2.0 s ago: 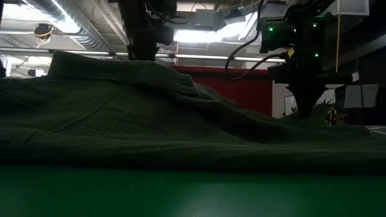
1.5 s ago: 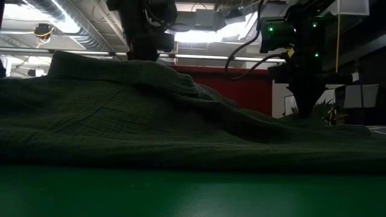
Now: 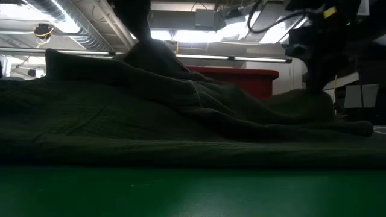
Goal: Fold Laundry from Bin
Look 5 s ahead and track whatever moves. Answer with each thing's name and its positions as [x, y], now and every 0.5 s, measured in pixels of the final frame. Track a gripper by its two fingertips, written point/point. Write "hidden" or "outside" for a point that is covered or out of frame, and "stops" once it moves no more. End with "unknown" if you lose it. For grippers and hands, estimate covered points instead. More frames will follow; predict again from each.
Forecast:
dark green shirt: [175, 117] [178, 106] [175, 105] [166, 118] [160, 127] [160, 127] [160, 127] [160, 128] [160, 127] [159, 128] [156, 128]
left gripper: [144, 45]/[148, 43] [132, 27]/[138, 25] outside outside outside [85, 30]/[93, 29] [86, 48]/[92, 47] [96, 58]/[102, 57] [94, 54]/[103, 52] [81, 59]/[87, 59] [47, 63]/[55, 63]
right gripper: [312, 95]/[317, 95] [330, 89]/[335, 89] outside outside outside outside outside [366, 131]/[380, 131] [364, 131]/[377, 131] [369, 132]/[379, 132] [375, 133]/[382, 133]

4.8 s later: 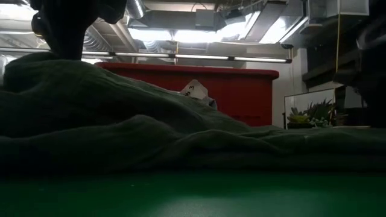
dark green shirt: [159, 130] [154, 125] [155, 122] [158, 119] [159, 119] [154, 124] stops
left gripper: [71, 68]/[77, 68] [21, 58]/[30, 58] [9, 58]/[16, 58] [0, 58]/[6, 58] [0, 57]/[4, 57] [1, 57]/[5, 57] [5, 59]/[12, 59] [9, 60]/[18, 60] [8, 67]/[17, 67] [8, 71]/[16, 71] [9, 66]/[17, 66]
right gripper: [375, 133]/[382, 133] outside outside outside outside outside [341, 131]/[374, 133] [350, 136]/[378, 136] [356, 139]/[380, 139] stops

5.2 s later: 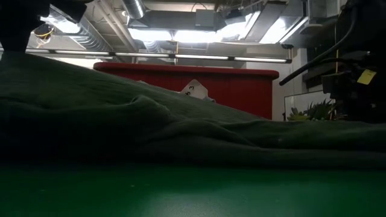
dark green shirt: [156, 122] [156, 122] [156, 121] [156, 122] [157, 122] [157, 122] [157, 122] [157, 126] [159, 132] stops
left gripper: [10, 63]/[18, 63] [19, 61]/[27, 61] [42, 57]/[49, 57] [69, 43]/[75, 42] [83, 29]/[89, 28] [98, 31]/[104, 29] [92, 42]/[99, 40] [38, 65]/[52, 63] [3, 75]/[27, 75] outside [102, 59]/[111, 56]
right gripper: [356, 139]/[380, 139] [356, 139]/[380, 139] [356, 139]/[380, 139] [356, 134]/[381, 134] [344, 123]/[367, 127] [340, 120]/[367, 125] [347, 131]/[378, 133] [353, 142]/[382, 142] outside outside outside

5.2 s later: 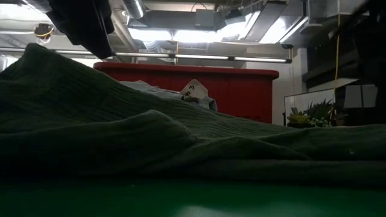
dark green shirt: [160, 132] [160, 132] [160, 132] [160, 132] [160, 132] [161, 134] [161, 134] [171, 128] [182, 122] [195, 117] [220, 113]
left gripper: [102, 59]/[111, 56] [106, 60]/[115, 57] outside outside outside [3, 124]/[24, 118] [7, 124]/[18, 121] [10, 83]/[20, 80] [13, 42]/[22, 39] [15, 9]/[24, 6] outside
right gripper: outside outside outside outside outside outside outside outside outside [347, 102]/[379, 109] [322, 109]/[355, 110]

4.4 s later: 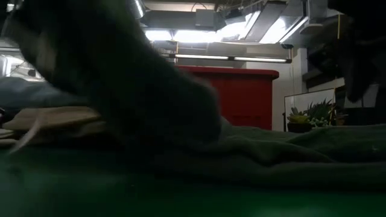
dark green shirt: [190, 118] [215, 113] [239, 109] [233, 113] [192, 124] [156, 130] [148, 133] [151, 133] [152, 133] [156, 133] [160, 133]
right gripper: [352, 101]/[384, 108] [327, 107]/[360, 110] [302, 113]/[336, 111] [268, 141]/[300, 140] [232, 145]/[253, 145] outside [273, 57]/[315, 54] [333, 119]/[382, 118] [308, 133]/[356, 136] [280, 130]/[326, 136] outside

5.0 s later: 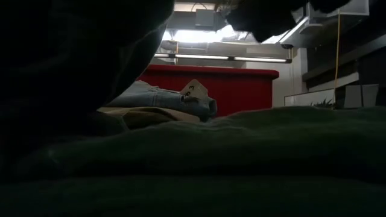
dark green shirt: [160, 133] [167, 129] [175, 125] [174, 123] [174, 121] [184, 119] [193, 112] [193, 112] [193, 112] [193, 112] [199, 122]

